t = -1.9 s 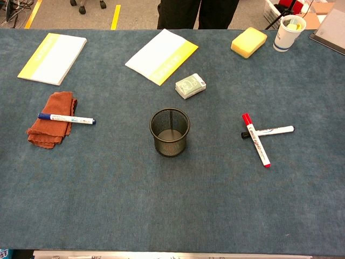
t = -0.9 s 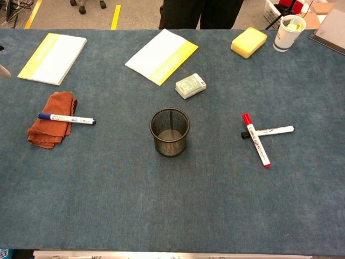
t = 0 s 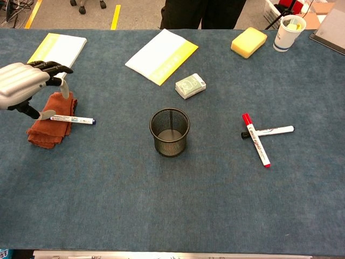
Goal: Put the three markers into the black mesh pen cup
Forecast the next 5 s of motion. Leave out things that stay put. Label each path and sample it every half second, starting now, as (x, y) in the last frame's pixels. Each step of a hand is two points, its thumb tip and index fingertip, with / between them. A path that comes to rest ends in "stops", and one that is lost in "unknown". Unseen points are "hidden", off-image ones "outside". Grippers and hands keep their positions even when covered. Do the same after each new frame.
blue-capped marker: (67, 119) (67, 119) (67, 119) (67, 119) (67, 119) (68, 117) (71, 111) (77, 96) (109, 98) (155, 96) (180, 95)
left robot hand: (54, 112)/(67, 97) (60, 124)/(71, 111) (72, 125)/(81, 113) (79, 125)/(85, 115) (80, 125)/(84, 117) (81, 124)/(84, 116) (83, 117)/(86, 108) (88, 99)/(89, 88) (117, 98)/(119, 84) (164, 94)/(163, 80) (189, 91)/(188, 79)

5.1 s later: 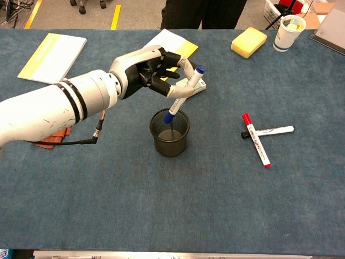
blue-capped marker: (184, 94) (177, 103) (175, 122) (176, 126) stops
left robot hand: (194, 91)/(192, 79) (186, 99)/(185, 88) (150, 100)/(162, 58) (85, 86)/(100, 52) (35, 89)/(50, 56) (25, 94)/(39, 60) (20, 96)/(36, 62) (17, 98)/(33, 64) (12, 97)/(27, 63) (10, 94)/(25, 60) (10, 95)/(25, 62)
right robot hand: outside outside outside outside (304, 113)/(290, 97) (286, 133)/(269, 119) (275, 148)/(256, 132) (271, 154)/(250, 139) (256, 151)/(235, 137) (244, 147)/(228, 134) (244, 151)/(231, 140)

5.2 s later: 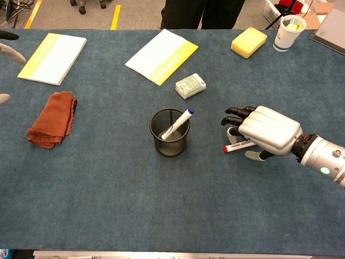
red-capped marker: (251, 142) (250, 142) (251, 143) (244, 136) (228, 116) (196, 110) (171, 113) (164, 121) (165, 128) stops
black-capped marker: hidden (268, 132) (268, 132) (263, 121) (259, 111) stops
left robot hand: (10, 97)/(25, 63) (8, 97)/(23, 63) (8, 97)/(23, 63) (6, 95)/(21, 61) (5, 94)/(21, 59) (3, 93)/(19, 59) (1, 94)/(16, 60) (0, 95)/(15, 61) (1, 96)/(16, 62) (4, 96)/(19, 62) (3, 97)/(18, 64)
right robot hand: (246, 154)/(234, 143) (241, 151)/(233, 143) (241, 152)/(235, 144) (237, 144)/(233, 135) (227, 124)/(224, 112) (196, 112)/(194, 96) (171, 113)/(167, 98) (165, 113)/(152, 83) (206, 100)/(195, 78) (262, 100)/(260, 94) (265, 108)/(262, 102)

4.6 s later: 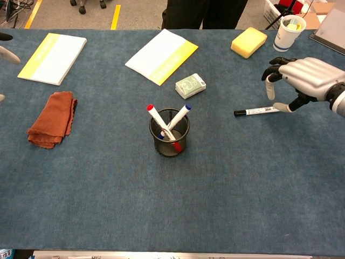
black-capped marker: (259, 111) (259, 111) (259, 111) (259, 111) (259, 111) (260, 112) (255, 103) (227, 85) (190, 90) (164, 110) (161, 132)
left robot hand: (4, 97)/(19, 63) (3, 97)/(18, 64) (0, 98)/(14, 64) (0, 98)/(13, 64) (0, 98)/(13, 63) (0, 97)/(13, 63) (0, 96)/(11, 61) (0, 94)/(10, 59) (0, 94)/(7, 60) outside outside
right robot hand: (274, 105)/(271, 99) (262, 110)/(259, 103) (250, 113)/(246, 105) (248, 115)/(244, 108) (251, 117)/(246, 109) (252, 117)/(247, 111) (246, 109)/(242, 101) (222, 88)/(220, 75) (189, 92)/(186, 75) (163, 111)/(160, 93) (164, 118)/(146, 92)

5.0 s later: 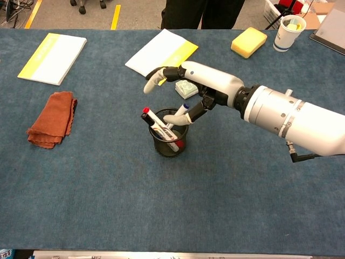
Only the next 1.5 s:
right robot hand: (164, 118)/(146, 92) (254, 95)/(240, 63) (326, 76)/(316, 40) outside

